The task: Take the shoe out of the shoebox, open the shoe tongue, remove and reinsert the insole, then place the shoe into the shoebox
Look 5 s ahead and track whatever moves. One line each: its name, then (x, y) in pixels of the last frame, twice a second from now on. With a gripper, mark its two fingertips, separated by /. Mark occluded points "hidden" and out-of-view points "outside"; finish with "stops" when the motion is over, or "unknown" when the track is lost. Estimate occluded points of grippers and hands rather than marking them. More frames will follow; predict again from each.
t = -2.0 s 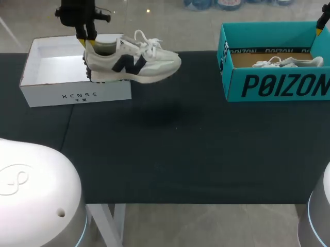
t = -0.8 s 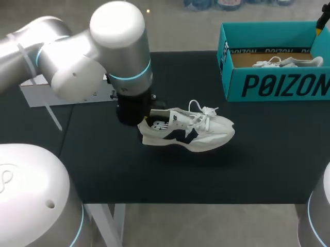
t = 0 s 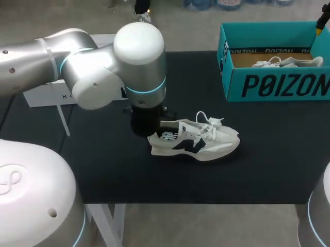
robot's left gripper: (153, 128)/(151, 127) (155, 131)/(153, 130) (161, 130)/(149, 128) (160, 105)/(133, 110) (129, 101)/(104, 116) (124, 102)/(100, 119) (119, 105)/(97, 124) (97, 117)/(81, 142) (103, 124)/(91, 149) (120, 130)/(111, 152) (136, 129)/(128, 149)

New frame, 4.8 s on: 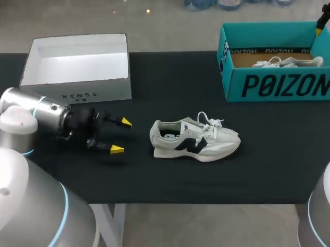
robot's left gripper: (130, 129)/(122, 150) (142, 131)/(133, 151) (149, 133)/(141, 153) (157, 134)/(152, 155) (159, 135)/(155, 155) (160, 136)/(157, 156) stops
robot's right gripper: (318, 35)/outside (318, 35)/outside (318, 35)/outside (318, 35)/outside (318, 35)/outside (318, 35)/outside (318, 35)/outside (318, 35)/outside (284, 54)/(312, 61) (244, 86)/(273, 91) (235, 89)/(264, 94)

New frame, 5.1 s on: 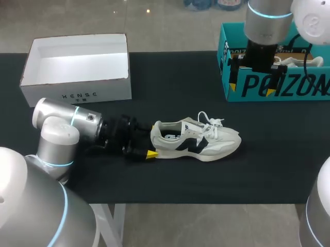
robot's right gripper: (236, 89)/(264, 94) (221, 107)/(250, 110) (193, 131)/(223, 132) (181, 124)/(209, 125) (176, 129)/(202, 129) (179, 131)/(204, 129) (183, 132)/(207, 130) (186, 133)/(210, 131) (198, 131)/(205, 131) (202, 129)/(210, 129) (213, 127)/(214, 127)

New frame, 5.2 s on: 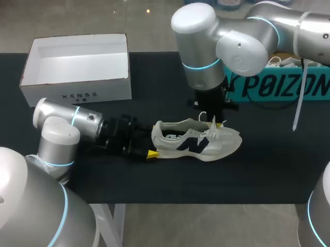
robot's right gripper: (217, 127)/(218, 127) (219, 122)/(230, 124) (224, 122)/(227, 123) (208, 117)/(229, 119) (191, 128)/(218, 119) (195, 133)/(213, 116) (188, 138)/(194, 116) (185, 138)/(194, 116) (181, 137)/(179, 113) (179, 134)/(179, 122) (183, 127)/(183, 127)

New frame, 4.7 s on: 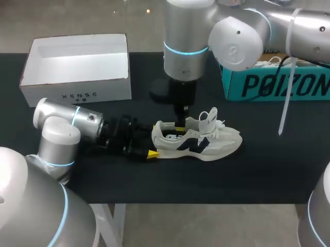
robot's right gripper: (180, 131)/(180, 125) (185, 127)/(185, 127) (188, 128)/(188, 128) (188, 126)/(188, 126) (191, 129)/(191, 129) (190, 133)/(191, 129) (191, 135)/(192, 129) (189, 147)/(190, 138) (189, 145)/(189, 143) stops

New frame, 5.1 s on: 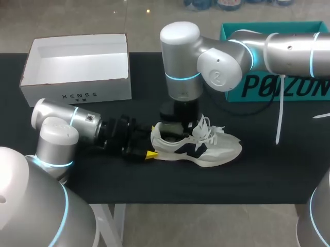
black insole: (197, 147) (197, 144) (197, 140) (198, 138) (199, 134) (199, 129) (193, 127) (182, 123) (177, 107) (181, 86) (183, 74)
robot's right gripper: (191, 143)/(191, 142) (191, 139)/(191, 138) (189, 133)/(189, 133) (193, 128)/(193, 128) (197, 124)/(198, 123) (201, 118)/(201, 118) (193, 121)/(193, 121) (177, 116)/(177, 116) (174, 96)/(174, 95) (177, 74)/(177, 74) (180, 63)/(180, 63)

